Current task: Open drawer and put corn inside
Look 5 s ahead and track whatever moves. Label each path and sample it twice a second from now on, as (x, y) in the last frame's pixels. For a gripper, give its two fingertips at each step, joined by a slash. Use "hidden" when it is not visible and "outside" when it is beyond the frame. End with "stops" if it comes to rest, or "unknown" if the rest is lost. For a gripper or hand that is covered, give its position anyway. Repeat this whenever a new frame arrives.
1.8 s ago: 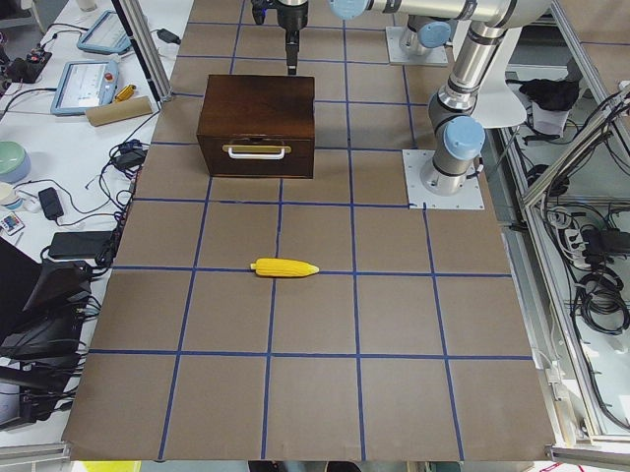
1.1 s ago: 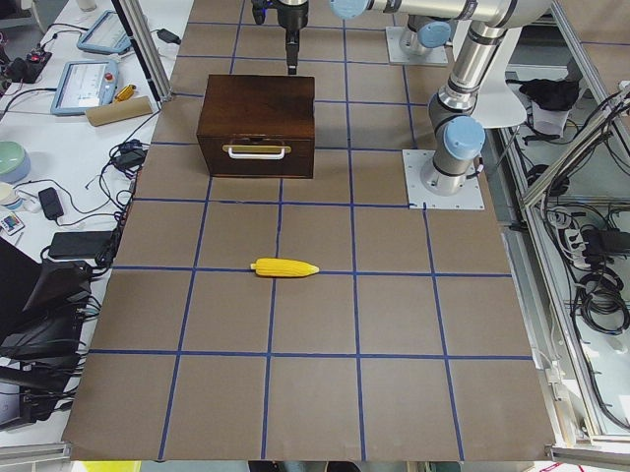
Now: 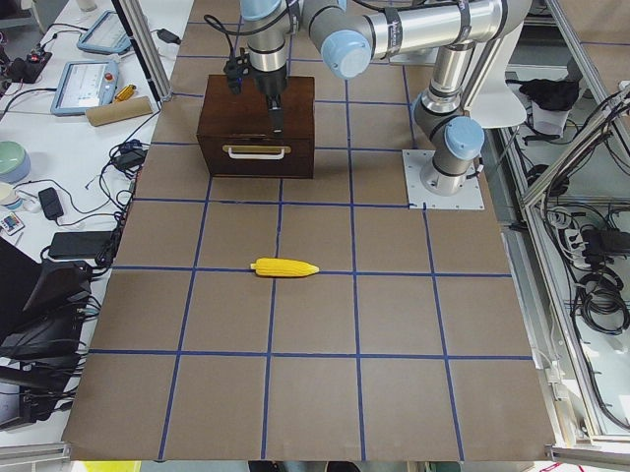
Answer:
robot's left gripper: (278, 133)/(274, 109) (278, 174)/(276, 147) (263, 193)/(265, 165) (254, 191)/(255, 162) (251, 179)/(252, 151) (251, 175)/(253, 147) (250, 179)/(252, 152) (251, 182)/(253, 155) (252, 184)/(253, 157) (253, 190)/(253, 163) (254, 196)/(254, 169)

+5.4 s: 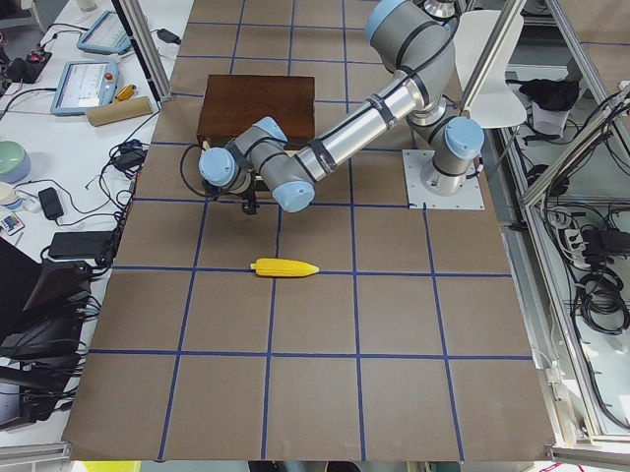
wooden drawer with white handle: (256, 152) (256, 159) (255, 163) stops
robot's left gripper: (256, 205)/(255, 177) (259, 214)/(256, 186) (261, 220)/(258, 192) (262, 222)/(259, 194) (261, 221)/(258, 192) (265, 220)/(263, 191) (268, 245)/(269, 215) (267, 269)/(270, 240) (272, 280)/(276, 253) (273, 283)/(276, 257) (276, 279)/(278, 267)

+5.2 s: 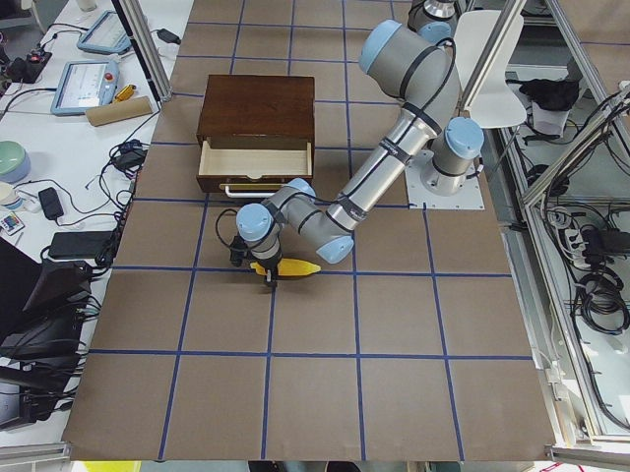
yellow corn cob: (285, 267) (285, 267) (285, 256) (285, 225) (281, 196) (273, 168) (266, 145) (262, 158) (259, 169) stops
robot's left gripper: (277, 277)/(278, 270) (277, 273)/(278, 272) (275, 270)/(275, 268) (277, 241)/(277, 239) (268, 193)/(268, 192) (259, 156)/(259, 154) (259, 156)/(259, 155) (258, 163)/(259, 149) (257, 156)/(261, 132) (274, 128)/(277, 104) (281, 104)/(283, 82)

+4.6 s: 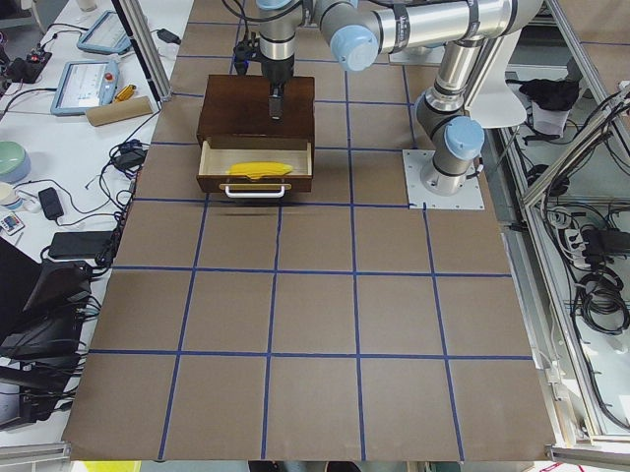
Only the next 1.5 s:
robot's left gripper: (277, 122)/(280, 98) (282, 99)/(283, 78) (287, 79)/(290, 59) (290, 76)/(292, 56)

